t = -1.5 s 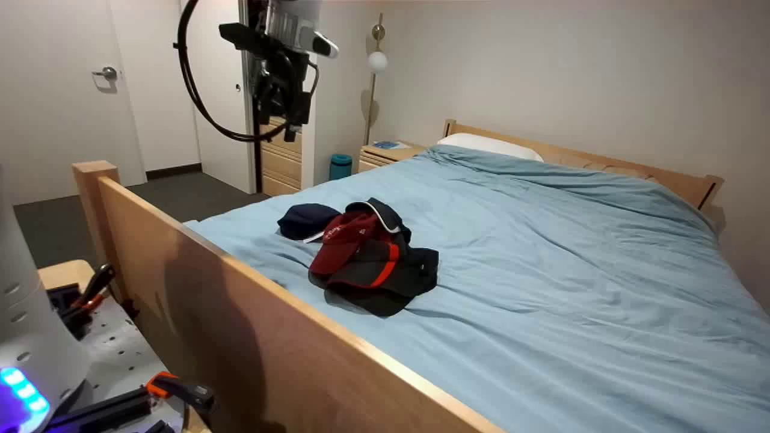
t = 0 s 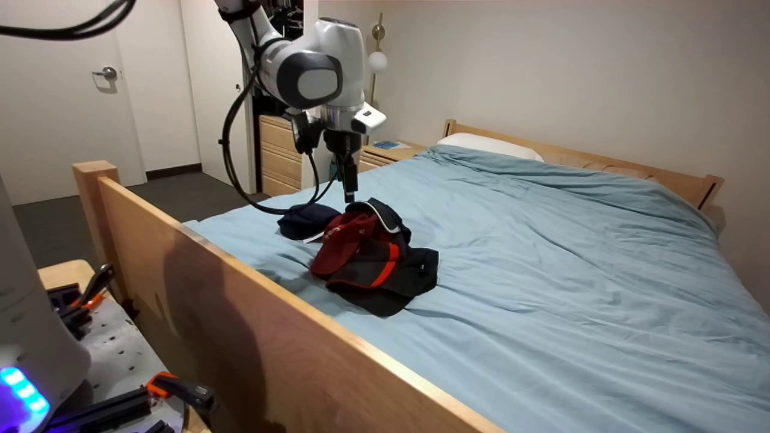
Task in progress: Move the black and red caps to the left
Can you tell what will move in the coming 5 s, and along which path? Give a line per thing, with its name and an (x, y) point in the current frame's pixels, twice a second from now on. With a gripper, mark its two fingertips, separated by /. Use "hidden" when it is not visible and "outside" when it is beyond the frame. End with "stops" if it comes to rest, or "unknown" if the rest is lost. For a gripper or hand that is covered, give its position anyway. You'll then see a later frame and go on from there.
gripper: (349, 201)/(342, 182) (356, 202)/(351, 182) (361, 201)/(361, 179) (354, 198)/(358, 176) (357, 198)/(359, 177) (343, 199)/(347, 179) (346, 212)/(350, 192) (358, 212)/(358, 190) (361, 207)/(360, 195) (361, 204)/(360, 197) (364, 207)/(360, 189)

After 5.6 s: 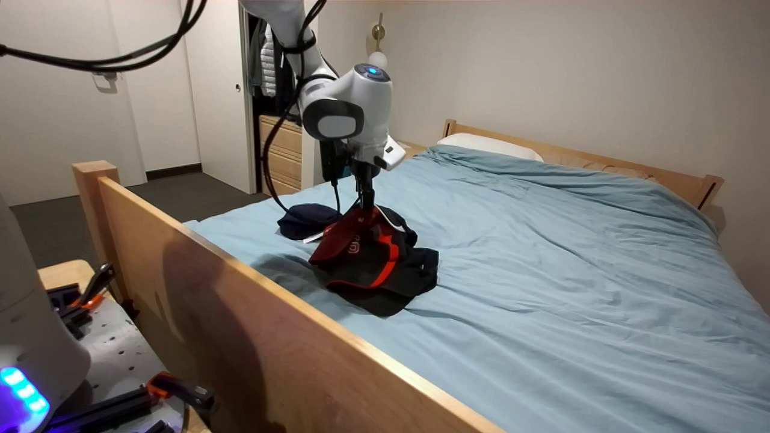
dark red cap: (346, 235) (349, 237) (351, 233) (348, 214) (320, 169) (295, 168) (300, 207) (313, 218) stops
black cap with white trim: (386, 229) (390, 231) (392, 228) (386, 207) (344, 161) (308, 156) (307, 197) (315, 208) stops
gripper: (364, 215)/(360, 192) (370, 226)/(366, 208) (373, 219)/(371, 212) (371, 182)/(370, 180) (322, 130)/(320, 129) (292, 126)/(290, 125) (312, 177)/(310, 175) (342, 201)/(334, 195) (368, 179)/(349, 168) (370, 179)/(348, 171) (365, 187)/(347, 176)

